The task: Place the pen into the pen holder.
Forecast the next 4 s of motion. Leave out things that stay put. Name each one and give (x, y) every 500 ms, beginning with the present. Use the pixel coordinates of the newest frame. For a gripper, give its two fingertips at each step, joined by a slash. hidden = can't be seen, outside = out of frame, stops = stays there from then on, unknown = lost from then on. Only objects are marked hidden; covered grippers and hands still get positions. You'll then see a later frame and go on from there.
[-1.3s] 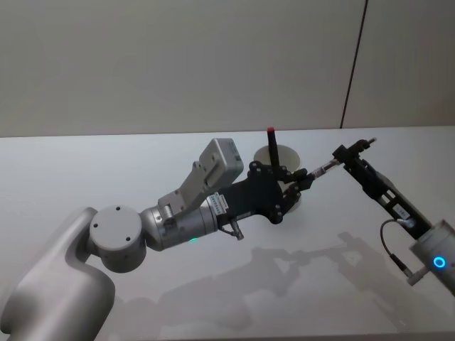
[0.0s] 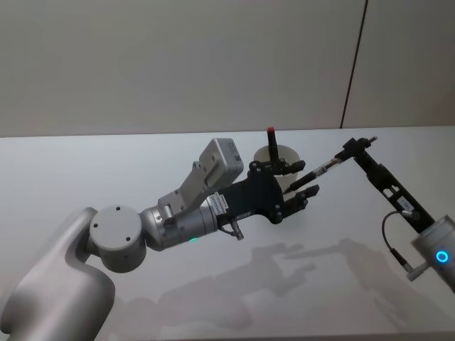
black pen with silver tip: (330, 166) (330, 155) (331, 143) (318, 134) (306, 124) (299, 147) (291, 170) (289, 174) (289, 174)
robot's left gripper: (301, 166)/(313, 187) (296, 157)/(318, 197) stops
robot's right gripper: (348, 143)/(349, 144) (343, 141)/(345, 142) (342, 121)/(345, 121) (335, 97)/(338, 96) (314, 100)/(318, 99) (293, 114)/(297, 113) (278, 121)/(293, 115) (275, 121)/(301, 112) (276, 121)/(302, 111)

